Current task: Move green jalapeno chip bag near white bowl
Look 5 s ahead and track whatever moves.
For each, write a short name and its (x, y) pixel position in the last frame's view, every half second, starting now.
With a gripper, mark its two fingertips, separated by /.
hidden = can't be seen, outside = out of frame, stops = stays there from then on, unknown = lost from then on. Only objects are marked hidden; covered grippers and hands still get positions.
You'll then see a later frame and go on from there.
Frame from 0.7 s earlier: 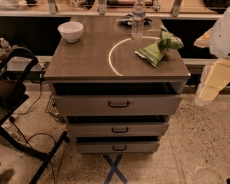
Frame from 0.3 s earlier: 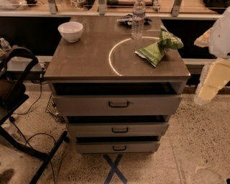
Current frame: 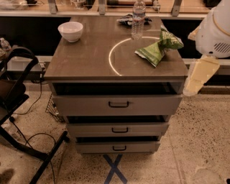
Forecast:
green jalapeno chip bag: (160, 47) (160, 47) (160, 47) (160, 47) (160, 48) (160, 48) (160, 48) (160, 47) (159, 37) (151, 23) (122, 16)
robot gripper with yellow fingers: (188, 93)/(189, 37) (173, 74)/(176, 32) (165, 65)/(169, 31) (161, 64)/(164, 33) (157, 65)/(160, 36) (155, 63)/(159, 39) (158, 57)/(160, 45) (160, 53)/(161, 49) (160, 42)/(161, 37) (156, 27)/(157, 22) (128, 20)/(129, 15)

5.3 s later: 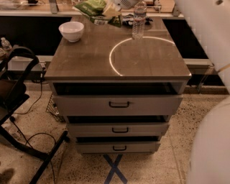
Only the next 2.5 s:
green jalapeno chip bag: (98, 12) (86, 14) (80, 24) (78, 38) (77, 44) (76, 45)
robot gripper with yellow fingers: (105, 16)/(106, 11) (92, 18)/(93, 14) (86, 28)/(87, 24) (83, 42)/(84, 38) (82, 48)/(83, 44) (82, 49)/(83, 44)

